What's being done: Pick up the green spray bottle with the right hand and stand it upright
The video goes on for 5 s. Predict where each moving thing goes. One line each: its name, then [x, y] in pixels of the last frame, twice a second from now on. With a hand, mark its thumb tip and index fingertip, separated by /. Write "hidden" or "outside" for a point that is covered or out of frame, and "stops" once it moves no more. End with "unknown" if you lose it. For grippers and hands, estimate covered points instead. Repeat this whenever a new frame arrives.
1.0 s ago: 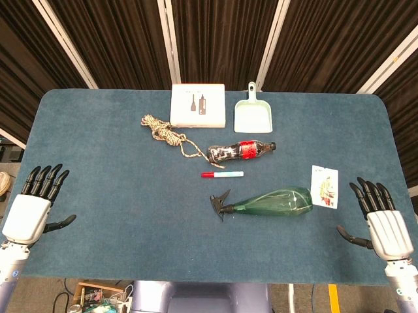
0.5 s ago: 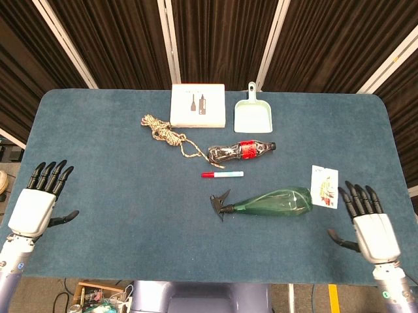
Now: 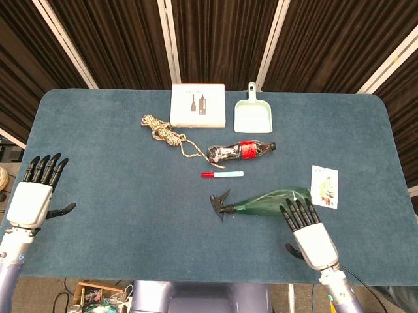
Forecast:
green spray bottle: [268, 203] [268, 203] [268, 203] [268, 202] [270, 199] [268, 186] [273, 177] [281, 178] [283, 179] [283, 183] [284, 186]
left robot hand: [76, 204]/[68, 158] [68, 199]/[57, 155] [64, 195]/[51, 151] [61, 192]/[46, 148] [61, 190]/[46, 147] [61, 191]/[46, 148] [63, 192]/[49, 148] stops
right robot hand: [286, 245]/[280, 206] [269, 237]/[255, 205] [257, 222]/[244, 199] [253, 213]/[242, 194] [254, 209]/[246, 191] [255, 198]/[248, 176] [263, 189]/[265, 165] [275, 188]/[284, 163] [279, 188]/[286, 164] [280, 191]/[287, 168] [280, 194]/[286, 171]

